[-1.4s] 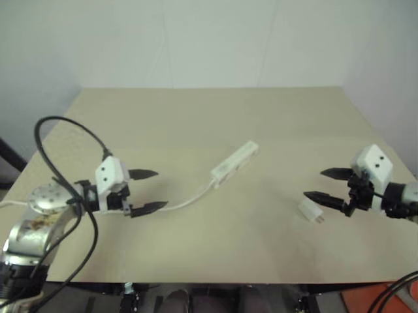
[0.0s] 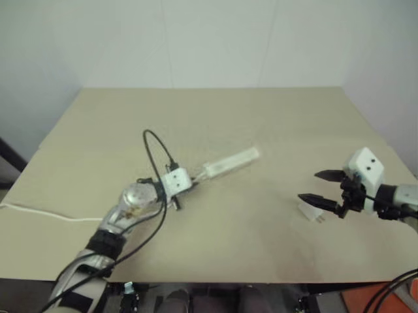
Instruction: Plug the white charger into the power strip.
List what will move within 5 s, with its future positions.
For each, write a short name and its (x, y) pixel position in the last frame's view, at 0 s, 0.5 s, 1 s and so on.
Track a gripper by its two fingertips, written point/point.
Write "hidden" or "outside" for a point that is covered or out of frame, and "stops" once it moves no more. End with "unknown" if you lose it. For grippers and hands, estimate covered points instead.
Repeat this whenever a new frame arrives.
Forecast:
white power strip with blue sockets: (231, 163) (227, 191) (226, 195) (230, 196) (235, 200) (233, 215) stops
white charger: (311, 210) (311, 210) (311, 210) (311, 210) (311, 210) (311, 210) (311, 210) (311, 210) (308, 209) (276, 185) (249, 183)
left gripper: (197, 179)/(199, 183) (182, 201)/(180, 225) (194, 191)/(197, 220) (208, 187)/(213, 214) (215, 190)/(220, 214) (213, 202)/(214, 228) stops
right gripper: (314, 175)/(297, 195) (313, 174)/(297, 194) (309, 171)/(292, 192) (305, 170)/(289, 191) (299, 173)/(284, 193) (308, 168)/(290, 182) (309, 195)/(295, 204) (309, 202)/(294, 214) (304, 203)/(293, 211) (268, 178)/(263, 184) (243, 174)/(238, 182)

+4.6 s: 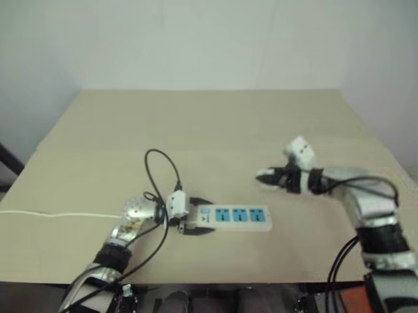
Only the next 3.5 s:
white charger: (268, 179) (246, 185) (231, 194) (222, 199) (220, 202) (221, 206) stops
right gripper: (260, 171)/(255, 178) (240, 176)/(235, 184) (225, 185)/(221, 195) (216, 190)/(212, 202) (215, 193)/(211, 205) (216, 197)/(211, 209) (218, 199)/(214, 212) (222, 198)/(218, 221)

